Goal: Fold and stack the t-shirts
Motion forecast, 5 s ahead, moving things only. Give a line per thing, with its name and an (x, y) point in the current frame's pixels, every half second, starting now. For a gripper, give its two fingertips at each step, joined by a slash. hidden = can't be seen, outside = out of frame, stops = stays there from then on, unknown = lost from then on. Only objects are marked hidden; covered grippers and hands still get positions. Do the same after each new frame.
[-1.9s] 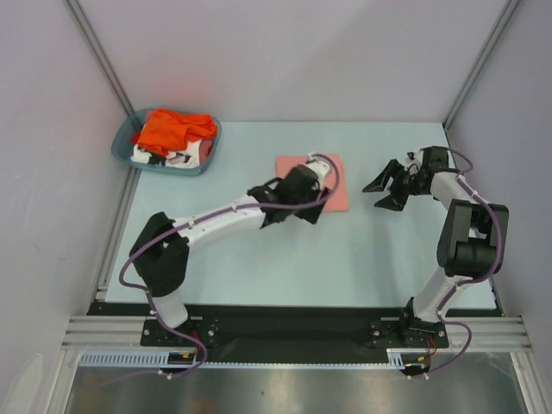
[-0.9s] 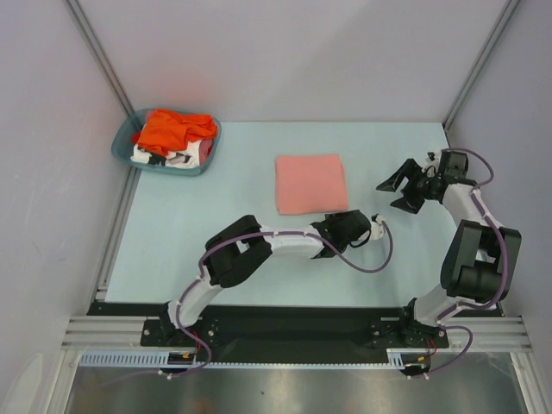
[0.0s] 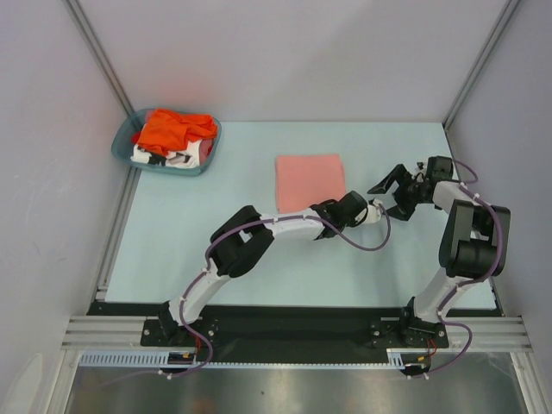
folded pink t-shirt: (311, 184) (308, 183) (305, 183) (304, 185) (304, 186) (309, 191) (349, 217) (391, 243) (423, 263) (432, 267) (435, 266)
robot's left gripper: (335, 210)/(335, 210) (331, 207)/(331, 207) (327, 201)/(327, 201) (323, 201)/(323, 201) (322, 198)/(322, 198) (311, 201)/(318, 214) (278, 211)/(293, 222) (264, 233)/(277, 245) (266, 234)/(279, 247) stops
robot's right gripper: (370, 192)/(383, 212) (358, 190)/(371, 209) (338, 178)/(350, 195) (325, 168)/(336, 184) (326, 167)/(334, 179) (337, 185)/(337, 185) (394, 221)/(394, 221) (444, 269)/(444, 269) (464, 283)/(464, 283) (469, 292)/(469, 292) (472, 292)/(472, 292)

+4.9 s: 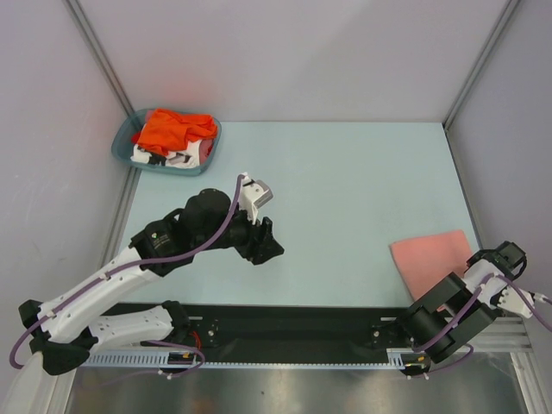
folded pink t-shirt: (435, 267) (437, 265) (429, 258) (440, 262) (445, 265) stops
robot's left gripper: (270, 236)/(283, 249) (270, 237)/(283, 250) (271, 238)/(283, 251) (270, 238)/(282, 251) (270, 239)/(282, 252) (268, 241)/(279, 254) (264, 241)/(275, 255) (261, 243)/(273, 256) (260, 244)/(271, 257) stops
robot's right gripper: (472, 292)/(472, 292) (473, 292)/(473, 292) (462, 281)/(462, 281) (466, 288)/(466, 288) (473, 290)/(473, 290) (484, 281)/(481, 297) (484, 271)/(484, 272) (467, 285)/(467, 285) (465, 294)/(465, 294) (476, 301)/(476, 301) (483, 260)/(483, 260)

